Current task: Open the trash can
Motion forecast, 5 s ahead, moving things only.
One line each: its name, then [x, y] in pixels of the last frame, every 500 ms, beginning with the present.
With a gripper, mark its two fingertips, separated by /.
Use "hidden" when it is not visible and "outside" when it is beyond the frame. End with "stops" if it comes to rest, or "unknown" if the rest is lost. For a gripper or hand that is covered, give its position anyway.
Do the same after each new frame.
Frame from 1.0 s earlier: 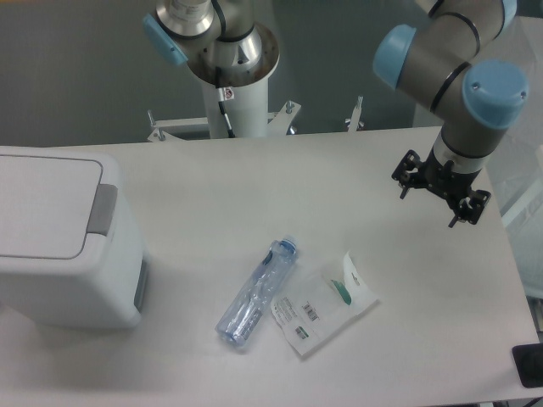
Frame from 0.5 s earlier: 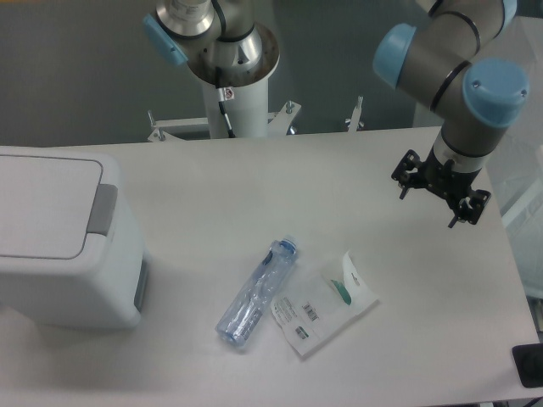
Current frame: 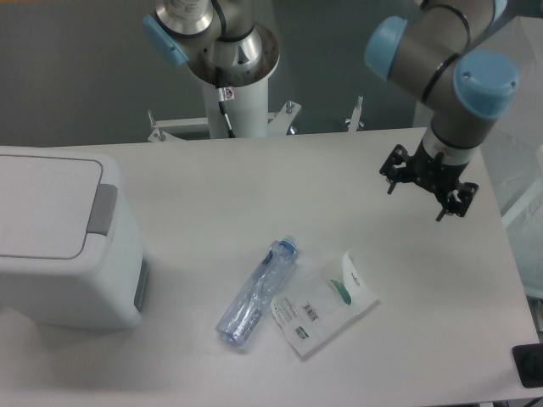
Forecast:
gripper: [443, 220]/[397, 195] [418, 220]/[368, 201] [350, 214]/[298, 195] [264, 224]/[209, 204] [219, 217]/[160, 199] [182, 216]/[121, 197] [172, 227]/[111, 207] [170, 230]/[111, 210] [171, 232]/[111, 212] [177, 242]/[115, 220] [258, 242]/[196, 227]

